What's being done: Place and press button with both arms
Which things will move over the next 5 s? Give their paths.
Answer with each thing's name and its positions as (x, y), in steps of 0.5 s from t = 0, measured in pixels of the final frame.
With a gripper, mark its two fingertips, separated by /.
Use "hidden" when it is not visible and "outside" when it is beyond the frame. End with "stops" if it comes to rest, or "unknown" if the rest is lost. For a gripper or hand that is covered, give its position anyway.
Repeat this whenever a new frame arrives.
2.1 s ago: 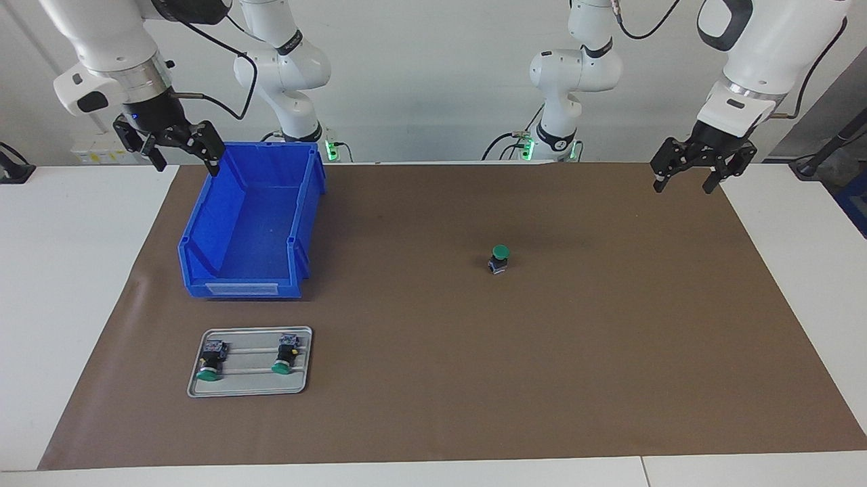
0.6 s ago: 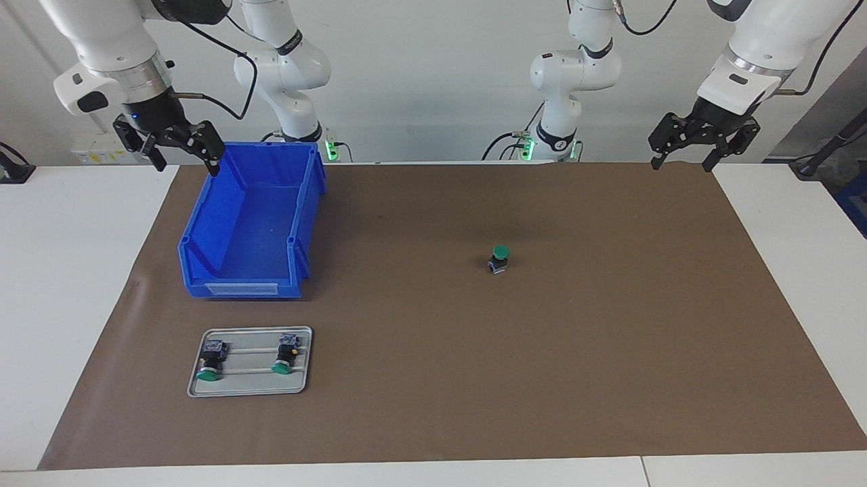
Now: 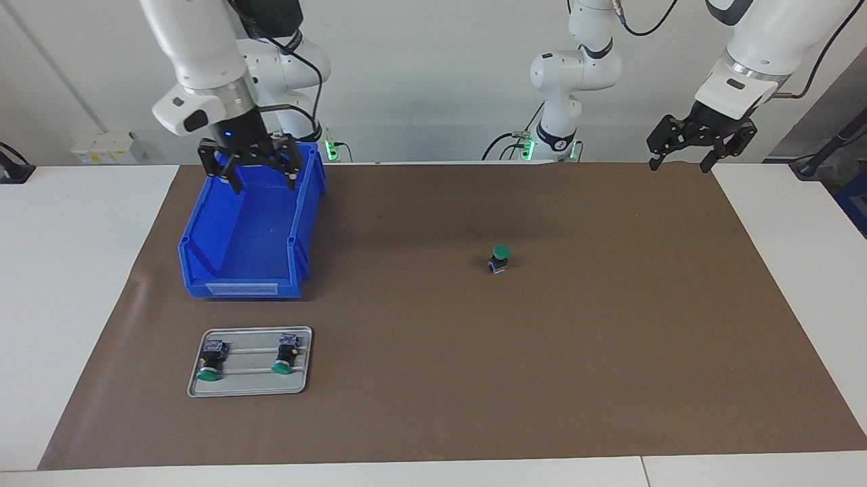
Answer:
robot's right gripper: (230, 187)/(280, 185) (374, 235)/(418, 231) (463, 248)/(502, 240) (491, 258)/(523, 246) (490, 268)/(521, 255) (495, 270)/(516, 261) (504, 268)/(506, 267) (508, 265)/(508, 265) (500, 267)/(517, 261) (487, 265)/(518, 254) (486, 263)/(516, 251)

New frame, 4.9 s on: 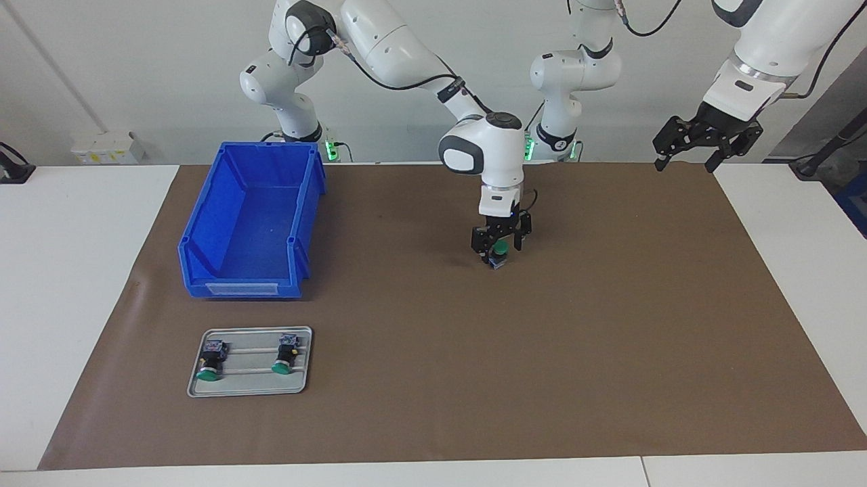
green-capped push button: (497, 256) (497, 256) (499, 254) (451, 251) (410, 248) (281, 258) (235, 262) (248, 263) (253, 263) stops
robot's right gripper: (487, 263)/(517, 251) (489, 263)/(508, 256) (491, 261)/(505, 256) (467, 254)/(484, 250) (339, 259)/(361, 255) (215, 270)/(237, 265) (229, 266)/(248, 261) (243, 268)/(261, 264) (241, 268)/(269, 264) (221, 265)/(261, 261) (188, 233)/(233, 234)

